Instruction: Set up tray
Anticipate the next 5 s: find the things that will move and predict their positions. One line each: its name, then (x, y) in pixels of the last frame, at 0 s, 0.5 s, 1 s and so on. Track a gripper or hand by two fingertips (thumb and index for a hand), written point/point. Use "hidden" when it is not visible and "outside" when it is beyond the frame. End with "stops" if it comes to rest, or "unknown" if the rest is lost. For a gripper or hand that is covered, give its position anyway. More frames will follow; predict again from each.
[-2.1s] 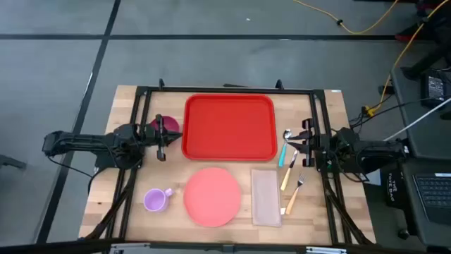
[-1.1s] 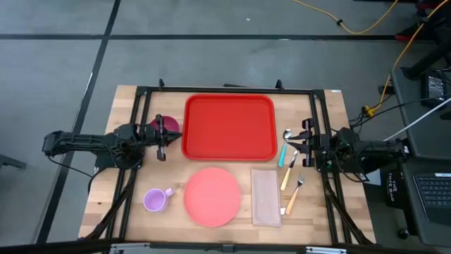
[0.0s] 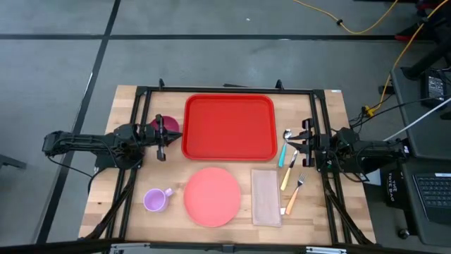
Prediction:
robot's left gripper: (183, 135)/(183, 135) (183, 134)/(183, 135) (183, 135)/(183, 135) (183, 135)/(183, 135) (183, 135)/(183, 135) (182, 134)/(182, 134) (182, 134)/(182, 135) (183, 136)/(183, 136) (183, 136)/(183, 136) (185, 136)/(185, 136) (191, 145)/(191, 146)

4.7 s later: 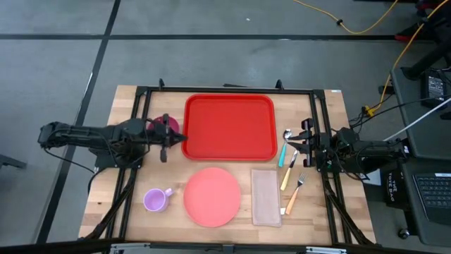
robot's left gripper: (188, 138)/(188, 139) (191, 151)/(191, 151) (186, 165)/(186, 165) (172, 178)/(172, 178) (166, 187)/(166, 188) (162, 191)/(162, 191) (161, 195)/(161, 195) (161, 194)/(163, 196) (159, 192)/(163, 198) (155, 189)/(159, 195) (150, 189)/(154, 195)

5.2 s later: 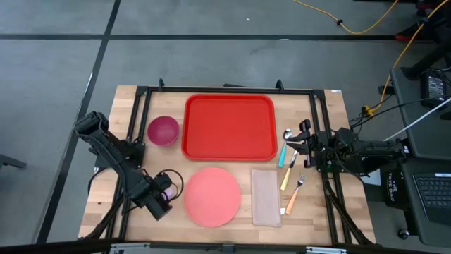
robot's left gripper: (152, 192)/(156, 198) (152, 191)/(155, 196) (153, 189)/(156, 195) (154, 183)/(158, 189) (152, 186)/(155, 193) (152, 186)/(155, 193) (152, 186)/(155, 192) (153, 185)/(156, 191) (151, 185)/(153, 191) (151, 189)/(153, 195) (149, 190)/(152, 196)

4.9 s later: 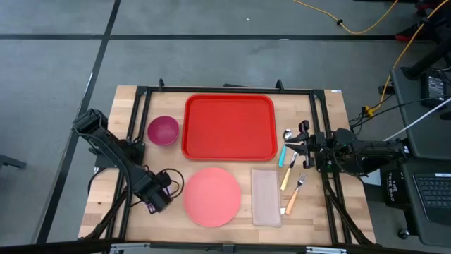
purple mug: (157, 198) (159, 197) (161, 196) (161, 195) (161, 195) (160, 195) (160, 194) (159, 193) (163, 189) (172, 176) (181, 158)
robot's left gripper: (150, 190)/(152, 196) (153, 190)/(153, 191) (153, 190)/(153, 191) (153, 188)/(155, 192) (153, 188)/(155, 192) (153, 189)/(155, 193) (154, 190)/(155, 191) (154, 191)/(154, 191) (157, 181)/(157, 181) (166, 168)/(166, 169) (176, 152)/(176, 152)

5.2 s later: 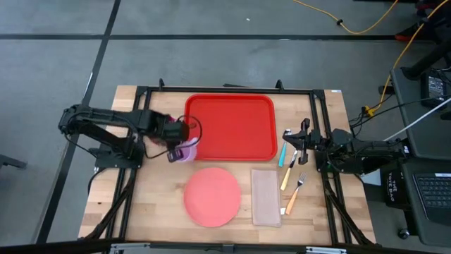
purple mug: (185, 150) (194, 135) (200, 121) (203, 109) (202, 105) stops
hand on the left: outside outside outside outside outside (161, 239)/(162, 231) (163, 238)/(164, 230) (165, 237)/(166, 229) (167, 236)/(168, 227) (169, 234)/(170, 226) (171, 234)/(173, 225)
robot's left gripper: (179, 141)/(179, 142) (189, 127)/(189, 127) (195, 110)/(195, 110) (201, 97)/(201, 97) (199, 97)/(199, 97) (200, 92)/(200, 92) (202, 87)/(202, 87) (202, 92)/(202, 92) (200, 93)/(200, 93) (201, 95)/(201, 95) (204, 93)/(204, 94)
robot's right gripper: (283, 137)/(283, 137) (282, 135)/(282, 134) (283, 131)/(283, 131) (283, 129)/(283, 129) (284, 128)/(284, 128) (285, 124)/(286, 124) stops

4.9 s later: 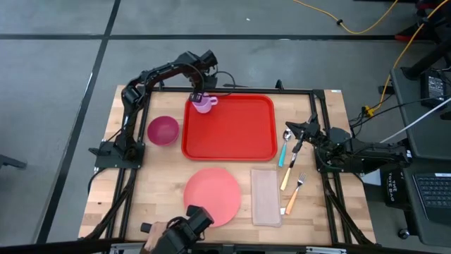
hand on the left: (171, 234)/(173, 225) (169, 236)/(173, 226) (171, 236)/(175, 226) (170, 239)/(174, 230) (166, 249)/(170, 243) outside outside outside outside outside outside
robot's left gripper: (204, 93)/(204, 94) (203, 91)/(203, 94) (204, 92)/(203, 95) (206, 88)/(205, 92) (209, 87)/(209, 88) (207, 96)/(207, 97) (193, 110)/(193, 110) (198, 129)/(198, 129) (199, 143)/(199, 143) (199, 155)/(199, 156) (200, 159)/(200, 160)
robot's right gripper: (286, 123)/(286, 122) (286, 122)/(287, 122) (287, 122)/(287, 122) (287, 122)/(287, 122) (286, 122)/(287, 122) (286, 123)/(286, 123) (286, 124)/(286, 123) (286, 123)/(286, 123) (284, 128)/(284, 128) (280, 138)/(280, 138) (279, 141)/(279, 141)

